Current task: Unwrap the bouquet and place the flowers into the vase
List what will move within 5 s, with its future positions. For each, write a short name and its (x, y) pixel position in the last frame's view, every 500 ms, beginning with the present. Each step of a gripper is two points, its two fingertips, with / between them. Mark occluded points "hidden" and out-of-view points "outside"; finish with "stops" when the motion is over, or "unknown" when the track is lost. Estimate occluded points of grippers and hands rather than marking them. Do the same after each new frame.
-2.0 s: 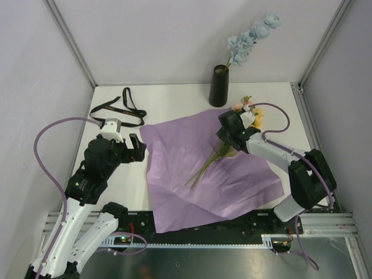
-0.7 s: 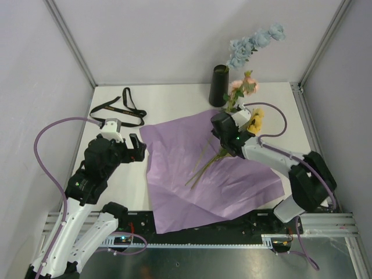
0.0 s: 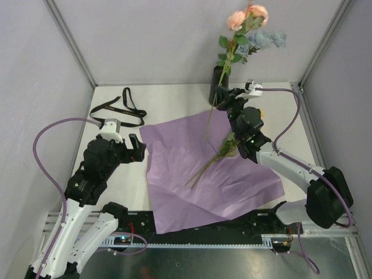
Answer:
blue flower stem: (255, 47) (255, 47) (254, 48) (252, 44) (249, 39) (254, 44) stops
peach rose stem: (234, 52) (234, 39) (234, 26) (232, 22) (229, 28) (230, 48) (219, 50) (220, 51) (224, 52) stops
robot's right gripper: (218, 86)/(218, 86) (224, 54)/(224, 54) (238, 13)/(238, 13) (226, 30)/(226, 30) (223, 57)/(225, 57) (223, 68)/(233, 69) (224, 123)/(231, 128) (219, 151)/(224, 156) (214, 152)/(217, 156) (216, 151)/(219, 155) (219, 153)/(221, 156)

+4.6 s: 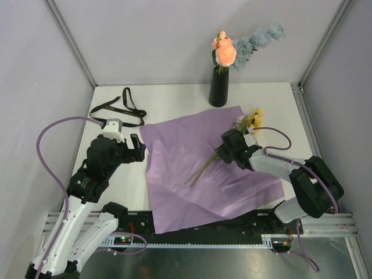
yellow flower stem: (233, 144) (233, 143) (234, 142) (235, 141) (234, 127) (233, 113) (232, 109) (233, 107) (241, 117) (268, 85) (271, 43)
robot's left gripper: (124, 145)/(144, 145) (123, 145)/(144, 145) (123, 145)/(144, 145) (123, 145)/(144, 145) (123, 145)/(144, 145) (170, 152)/(183, 156) (195, 153)/(205, 157) (206, 157)/(206, 157) (208, 158)/(208, 158) (185, 143)/(199, 149) (147, 143)/(165, 149)
robot's right gripper: (216, 150)/(219, 154) (219, 154)/(221, 156) (220, 154)/(222, 156) (226, 151)/(226, 151) (233, 139)/(233, 139) (221, 131)/(221, 131) (216, 134)/(216, 134) (215, 136)/(215, 136) (217, 133)/(221, 135) (237, 111)/(237, 111) (251, 49)/(251, 49)

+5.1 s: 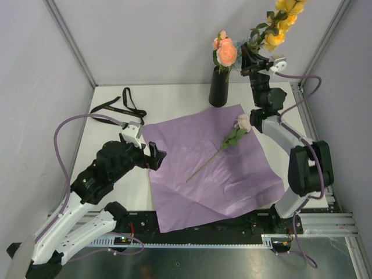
blue flower stem: (255, 45) (256, 47) (253, 41) (250, 36) (251, 38) stops
yellow flower stem: (269, 32) (253, 26) (249, 37) (256, 43) (260, 59) (259, 58) (261, 58) (261, 61) stops
robot's right gripper: (245, 44)/(245, 44) (236, 32)/(236, 32) (230, 47)/(235, 46) (237, 51)/(249, 52) (242, 84)/(254, 90) (245, 78)/(257, 81) (249, 78)/(265, 81) (257, 75)/(273, 78) (230, 125)/(239, 132) (224, 138)/(229, 147) (220, 143)/(224, 151)

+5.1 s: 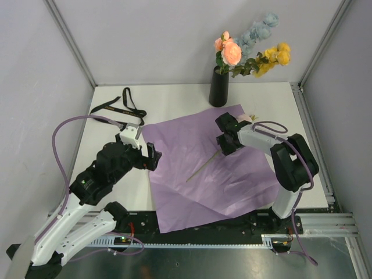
blue flower stem: (252, 39) (252, 39) (252, 39) (252, 39) (253, 39) (254, 40) (256, 41) (252, 39) (249, 35) (245, 32) (244, 31)
peach rose stem: (227, 52) (227, 52) (227, 52) (227, 52) (226, 51) (224, 51) (223, 50) (222, 49) (220, 48) (219, 47) (227, 48)
pale pink rose stem: (229, 141) (229, 141) (240, 131) (256, 106) (256, 79) (242, 58) (229, 40) (232, 40) (234, 40) (237, 40) (250, 44)
robot's right gripper: (220, 145)/(224, 152) (220, 147)/(223, 152) (226, 145)/(226, 145) (237, 118)/(237, 118) (231, 86)/(231, 86) (230, 67)/(230, 67) (228, 54)/(228, 54) (230, 53)/(230, 53) (233, 58)/(233, 58) (231, 59)/(231, 59) (227, 70)/(238, 68)

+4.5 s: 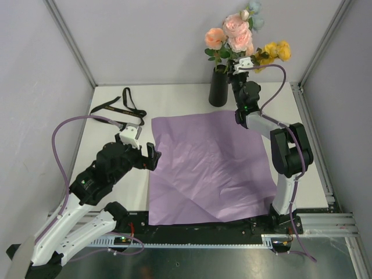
blue flower stem: (245, 32) (244, 31) (244, 31) (242, 31) (240, 31) (239, 31) stops
peach rose stem: (219, 47) (227, 48) (235, 49) (239, 52) (242, 55) (245, 58) (248, 59) (248, 59) (244, 55) (240, 50) (233, 46)
yellow flower stem: (263, 58) (264, 56) (264, 55) (264, 53) (264, 52) (263, 50) (263, 48) (262, 47) (262, 45) (260, 43) (258, 43)
pale pink rose stem: (237, 40) (250, 44) (264, 49) (266, 58) (268, 66) (269, 73) (269, 76) (268, 78) (263, 67) (253, 59) (244, 57)
robot's right gripper: (231, 60)/(231, 60) (228, 69)/(239, 67) (233, 69)/(248, 68) (231, 79)/(242, 79) (223, 93)/(238, 91) (237, 88)/(254, 86) (251, 91)/(268, 94) (272, 92)/(291, 98) (265, 80)/(280, 85) (255, 59)/(262, 60) (241, 64)/(248, 63)

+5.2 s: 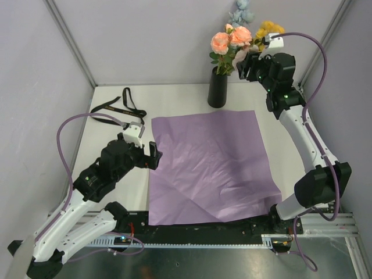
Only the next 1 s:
robot's left gripper: (141, 147)/(161, 152) (141, 146)/(161, 152) (137, 132)/(158, 139)
robot's right gripper: (238, 64)/(251, 63) (251, 81)/(273, 82) (249, 126)/(267, 128)

